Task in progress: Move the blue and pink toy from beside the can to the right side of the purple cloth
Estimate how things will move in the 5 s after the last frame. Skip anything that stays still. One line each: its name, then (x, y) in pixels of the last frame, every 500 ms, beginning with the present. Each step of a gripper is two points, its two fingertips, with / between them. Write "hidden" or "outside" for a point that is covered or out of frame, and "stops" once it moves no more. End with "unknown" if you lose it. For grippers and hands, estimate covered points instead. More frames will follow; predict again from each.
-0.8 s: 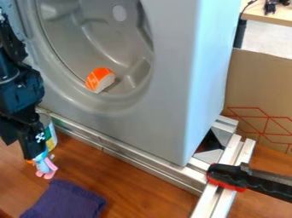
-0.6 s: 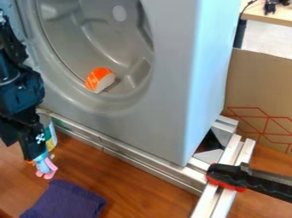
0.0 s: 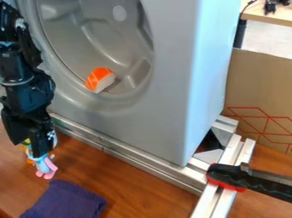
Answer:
blue and pink toy: (41, 162) (41, 162) (41, 162) (41, 162) (42, 159) (51, 158) (92, 179) (127, 201) hidden hidden hidden
black robot gripper: (17, 143)/(41, 155) (17, 141)/(40, 152) (19, 146)/(42, 156) (22, 151)/(43, 159) (23, 151)/(43, 159) (32, 150)/(49, 157) (74, 167)/(89, 178) (108, 187)/(123, 202) (103, 215)/(120, 216) (99, 216)/(119, 216) (84, 195)/(105, 201)

